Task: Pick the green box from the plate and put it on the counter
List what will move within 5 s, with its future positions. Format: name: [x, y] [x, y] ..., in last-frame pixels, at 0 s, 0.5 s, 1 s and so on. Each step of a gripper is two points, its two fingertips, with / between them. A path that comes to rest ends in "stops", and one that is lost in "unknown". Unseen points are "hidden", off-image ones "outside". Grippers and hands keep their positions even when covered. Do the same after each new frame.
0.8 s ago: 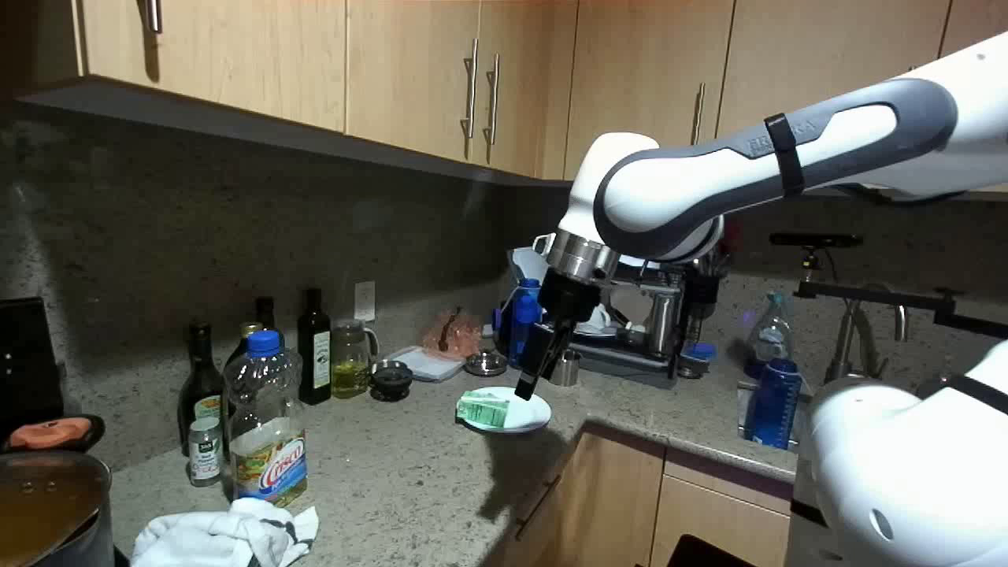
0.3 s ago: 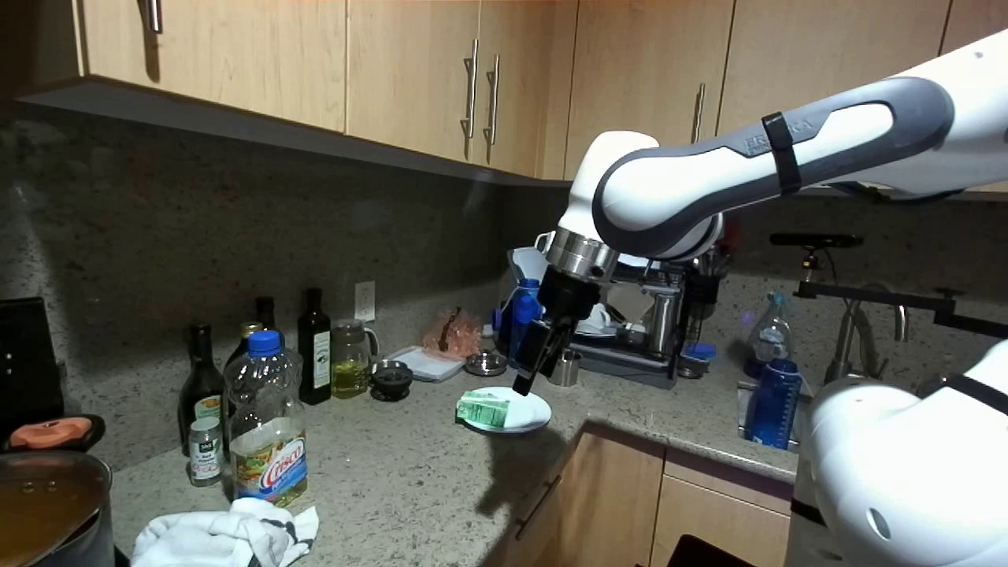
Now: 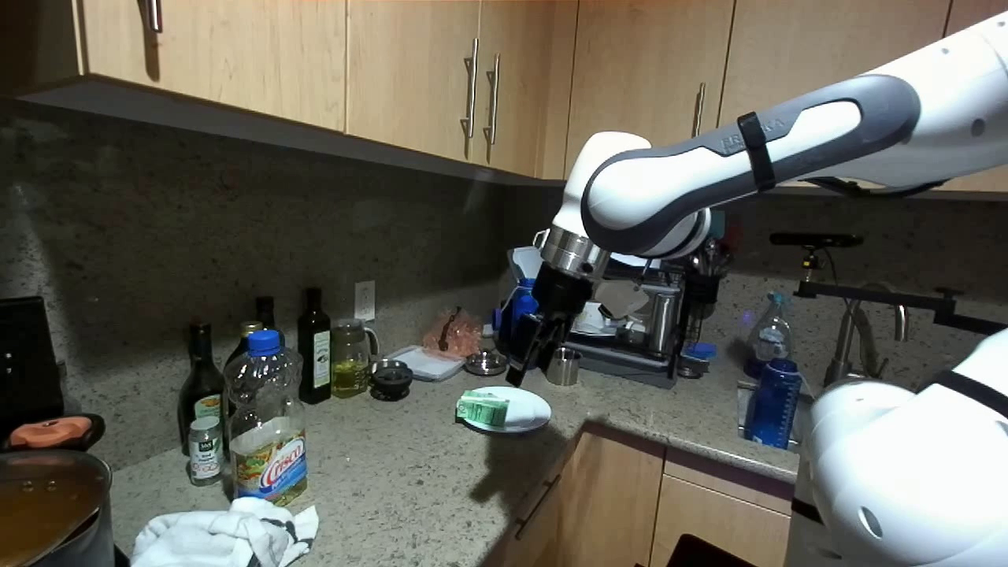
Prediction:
gripper: [538, 367]/[513, 382] [521, 345]/[492, 356] [519, 352]/[489, 362] [502, 365]/[473, 377] [499, 367]/[473, 384] [498, 369]/[474, 387] [491, 369]/[480, 393] [489, 369]/[481, 393] [493, 377]/[485, 401] [487, 383]/[481, 408] [477, 386]/[471, 410]

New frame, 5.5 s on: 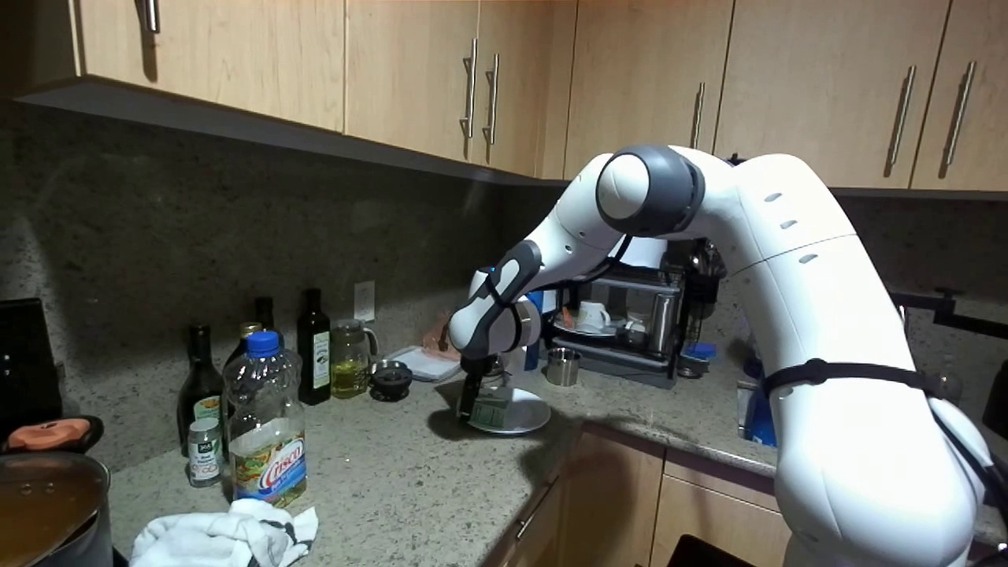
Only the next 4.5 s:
green box: [482, 411] [480, 411] [478, 409] [471, 398] [453, 369] [423, 373] [400, 381] [417, 408] stops
gripper: [472, 395]/[466, 419] [470, 397]/[465, 413] [470, 396]/[466, 411] [461, 385]/[457, 400] [440, 348]/[436, 364] [402, 331]/[395, 346] [412, 369]/[406, 382] [428, 396]/[422, 409] [431, 380]/[423, 399] [438, 349]/[434, 371]

